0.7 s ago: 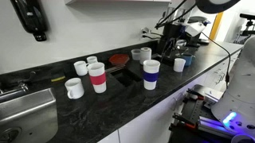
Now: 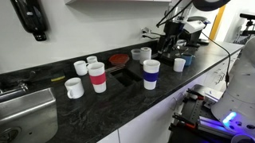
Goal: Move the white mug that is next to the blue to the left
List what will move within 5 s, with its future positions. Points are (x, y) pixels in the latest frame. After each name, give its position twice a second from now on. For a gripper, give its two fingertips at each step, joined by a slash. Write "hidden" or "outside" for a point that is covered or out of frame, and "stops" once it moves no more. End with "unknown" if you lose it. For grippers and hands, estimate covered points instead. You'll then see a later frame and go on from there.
gripper: (168, 52)/(160, 57) (168, 52)/(159, 56) (175, 46)/(164, 47) (178, 44)/(166, 46) (179, 45)/(166, 45) (179, 49)/(166, 48) (177, 49)/(165, 48) (179, 51)/(168, 49) (181, 57)/(170, 54) (180, 62)/(170, 59) (176, 63)/(171, 61)

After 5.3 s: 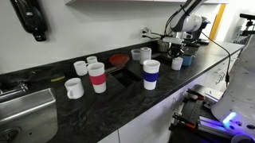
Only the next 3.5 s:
small white mug: (177, 64) (169, 61) (164, 65) (164, 67) (164, 70) stops
gripper: (174, 61)/(172, 61) (166, 58)/(165, 58) (159, 63)/(159, 63) (160, 65)/(160, 65) (159, 69)/(159, 69) (162, 69)/(157, 70) (165, 59)/(155, 60) (168, 55)/(158, 55)

